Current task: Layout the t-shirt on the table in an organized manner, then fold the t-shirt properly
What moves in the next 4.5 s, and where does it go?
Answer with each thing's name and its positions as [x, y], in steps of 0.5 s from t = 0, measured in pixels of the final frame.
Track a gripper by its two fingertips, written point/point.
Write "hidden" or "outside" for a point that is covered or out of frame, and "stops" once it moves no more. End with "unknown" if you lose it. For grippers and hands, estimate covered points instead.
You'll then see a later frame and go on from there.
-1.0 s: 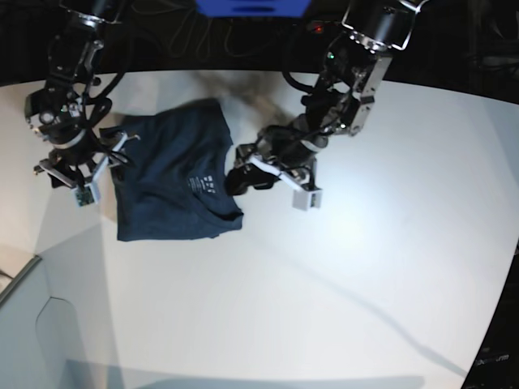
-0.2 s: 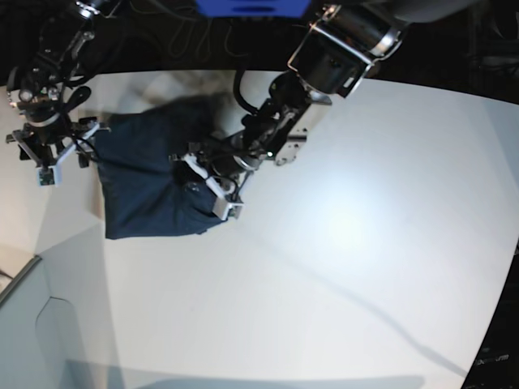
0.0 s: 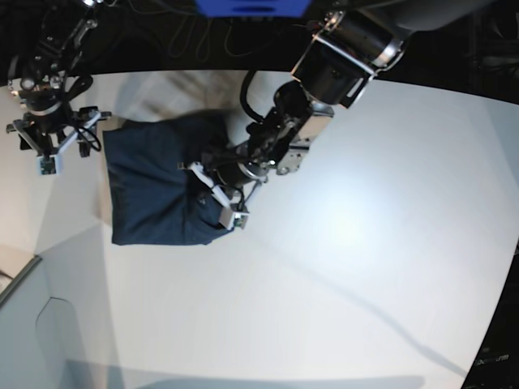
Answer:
dark navy t-shirt: [166, 181] [175, 176] [182, 169] [178, 157] [179, 156] [181, 154] stops
robot's left gripper: [204, 189]/[200, 188] [232, 209]/[229, 206] [202, 197]/[203, 193] [166, 214]/[177, 187] [177, 291]/[176, 257] [352, 231]/[332, 208] [385, 176]/[361, 157] [410, 70]/[410, 70] [367, 1]/[367, 1] [356, 15]/[356, 15]
robot's right gripper: [86, 155]/[56, 157] [86, 137]/[56, 139] [87, 127]/[57, 130] [88, 123]/[58, 126] [99, 142]/[70, 148] [155, 130]/[150, 132] [141, 134]/[135, 136] [134, 43]/[129, 44] [174, 11]/[170, 11] [156, 1]/[155, 1]

